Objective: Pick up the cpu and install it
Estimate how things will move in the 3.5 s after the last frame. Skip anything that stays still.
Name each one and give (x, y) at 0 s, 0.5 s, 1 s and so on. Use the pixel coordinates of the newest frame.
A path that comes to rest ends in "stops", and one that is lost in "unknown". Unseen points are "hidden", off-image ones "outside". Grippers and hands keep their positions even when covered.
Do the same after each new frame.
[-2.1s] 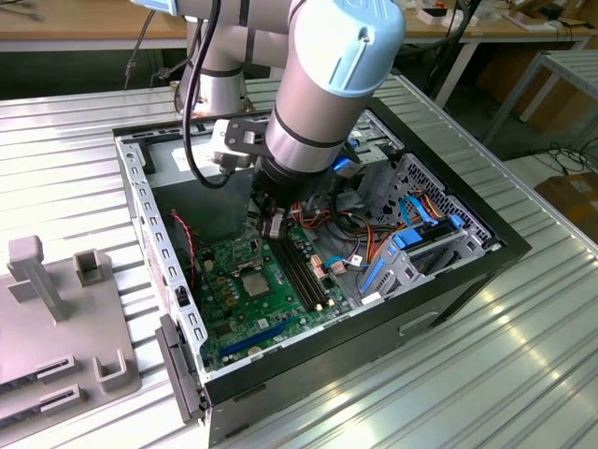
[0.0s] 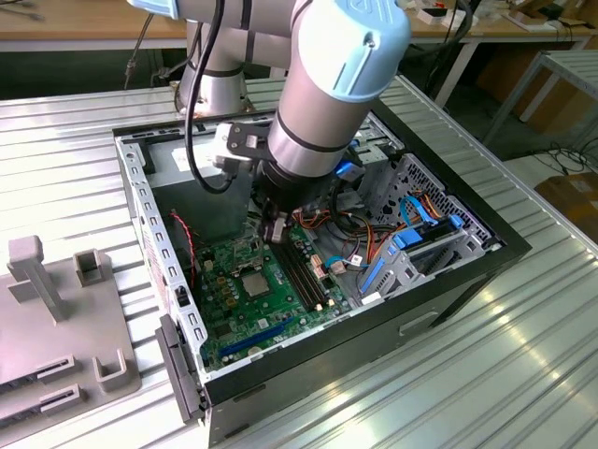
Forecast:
metal CPU socket load plate: (248, 256) (248, 258) (248, 259) (250, 264) (252, 271) (253, 277) (254, 280) (254, 283)

